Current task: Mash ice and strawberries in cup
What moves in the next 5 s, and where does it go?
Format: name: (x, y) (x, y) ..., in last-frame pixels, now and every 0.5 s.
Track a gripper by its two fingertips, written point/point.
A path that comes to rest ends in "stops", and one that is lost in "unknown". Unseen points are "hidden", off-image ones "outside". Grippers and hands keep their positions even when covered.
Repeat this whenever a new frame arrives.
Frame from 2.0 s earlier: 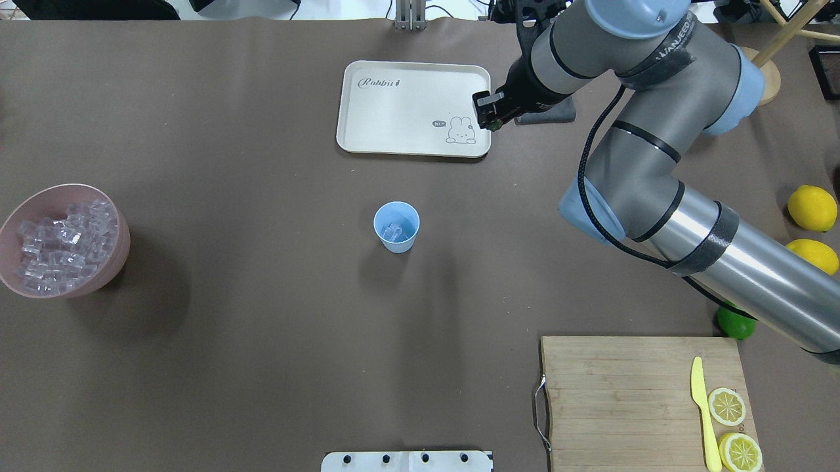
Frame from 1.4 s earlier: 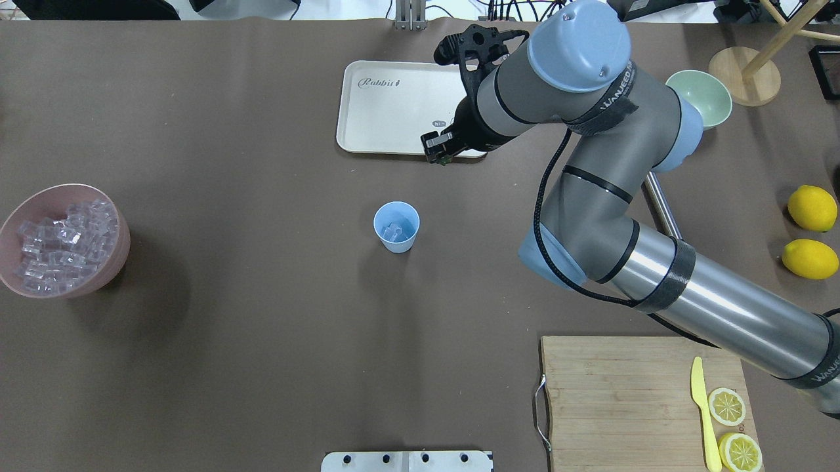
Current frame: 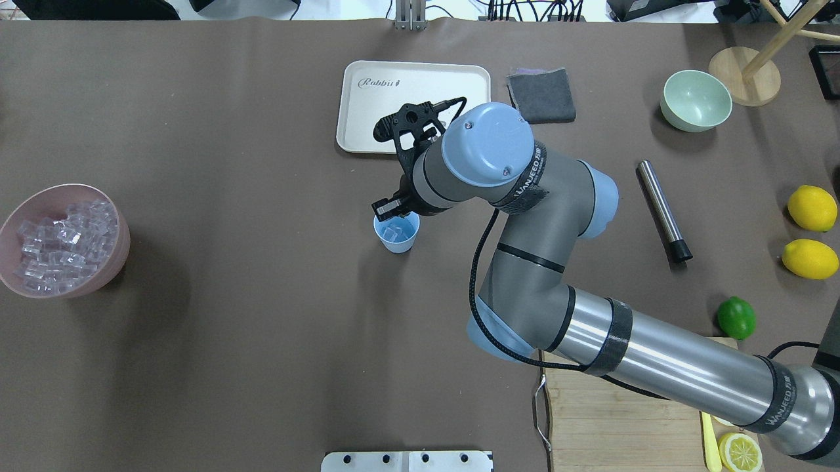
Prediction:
robot's right gripper: (390, 210)/(407, 203) (387, 220)/(403, 212) (381, 220)/(411, 205) (415, 174)/(459, 157) (508, 115)/(551, 109) (603, 93)/(645, 92) (657, 99)/(702, 100) (683, 116)/(730, 116) (668, 144)/(716, 139) (655, 168)/(700, 159) (651, 175)/(695, 163)

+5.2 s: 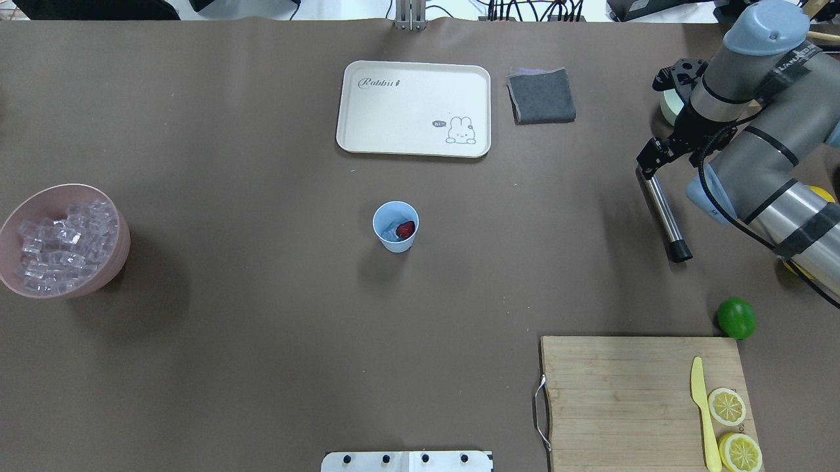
steel muddler with black tip: (664, 211) (664, 211) (664, 211) (664, 211) (666, 210) (669, 208) (670, 181) (666, 138) (649, 102) (625, 75) (597, 54)
robot's right gripper: (646, 176)/(690, 165) (642, 184)/(685, 172) (633, 191)/(675, 178) (634, 189)/(667, 180) (637, 190)/(667, 181) (644, 189)/(660, 185) (649, 163)/(662, 159) (648, 105)/(662, 101) (632, 62)/(648, 58) (609, 19)/(625, 16) outside

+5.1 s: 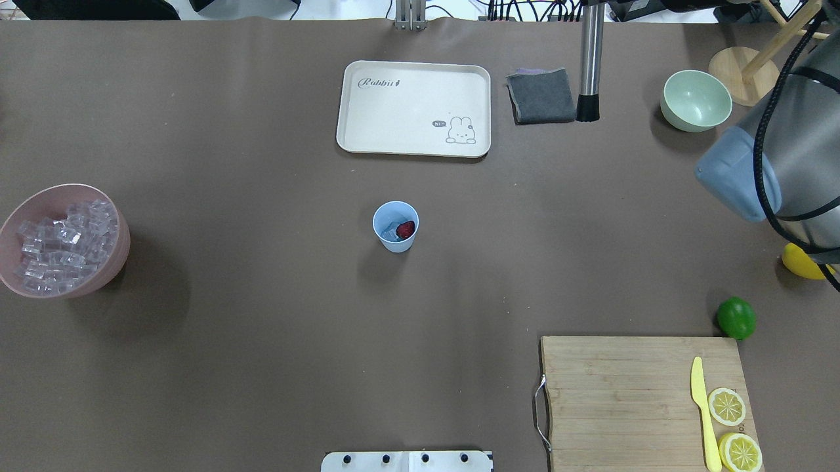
steel muddler with black tip: (592, 50) (536, 54) (486, 61) (460, 79) (447, 100) (428, 121) (415, 137) (408, 150) (400, 163) (396, 172) (395, 179)
robot's right gripper: outside outside (479, 24)/(498, 20) (452, 51)/(471, 48) (443, 74)/(462, 71) (417, 97)/(436, 93) (406, 123)/(424, 119) (401, 141)/(419, 137) (390, 150)/(408, 146) (383, 155)/(401, 151) (385, 162)/(403, 158)

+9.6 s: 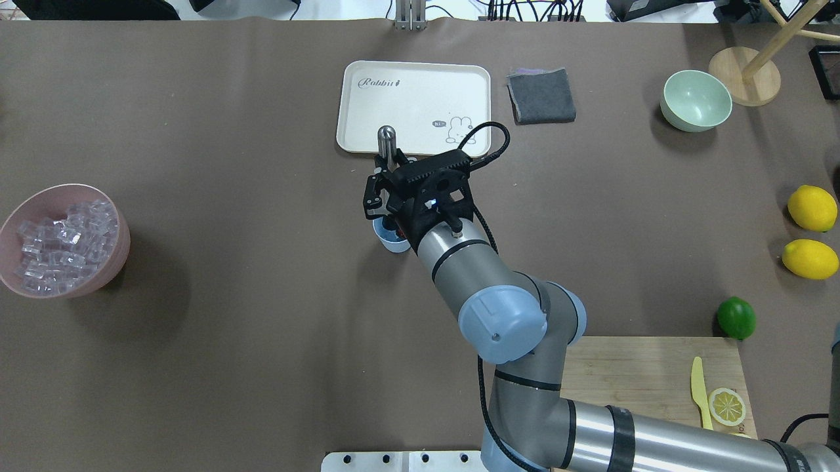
steel muddler with black tip: (390, 177) (413, 142) (436, 105) (493, 73) (554, 91) (615, 123) (663, 158) (703, 192) (699, 232) (689, 229) (685, 220)
robot's right gripper: (378, 158)/(395, 153) (404, 120)/(420, 115) (431, 76)/(447, 73) (491, 40)/(506, 41) (557, 59)/(570, 61) (612, 91)/(625, 93) (664, 123)/(677, 125) (692, 160)/(704, 161) (683, 207)/(696, 207) (674, 203)/(687, 203) (669, 191)/(682, 191)

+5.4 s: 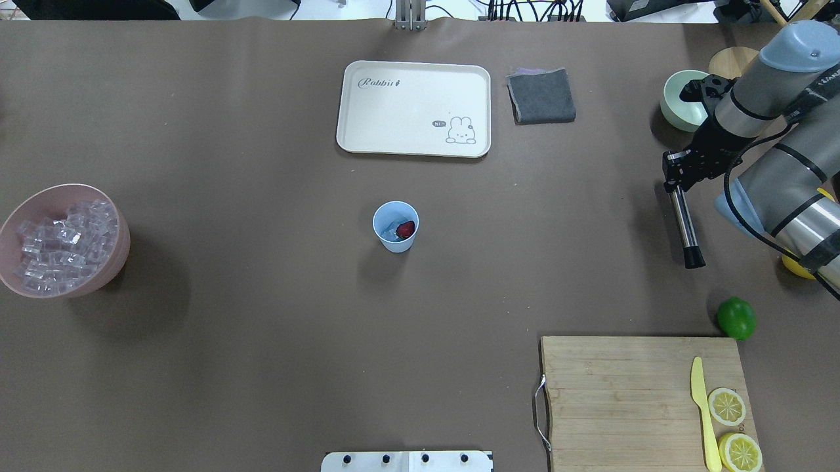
robot's right gripper: (667, 189)/(680, 189) (666, 189)/(680, 188) (662, 181)/(693, 180) (695, 144)/(739, 145) (753, 133)/(799, 132) (838, 145)/outside outside outside outside outside outside

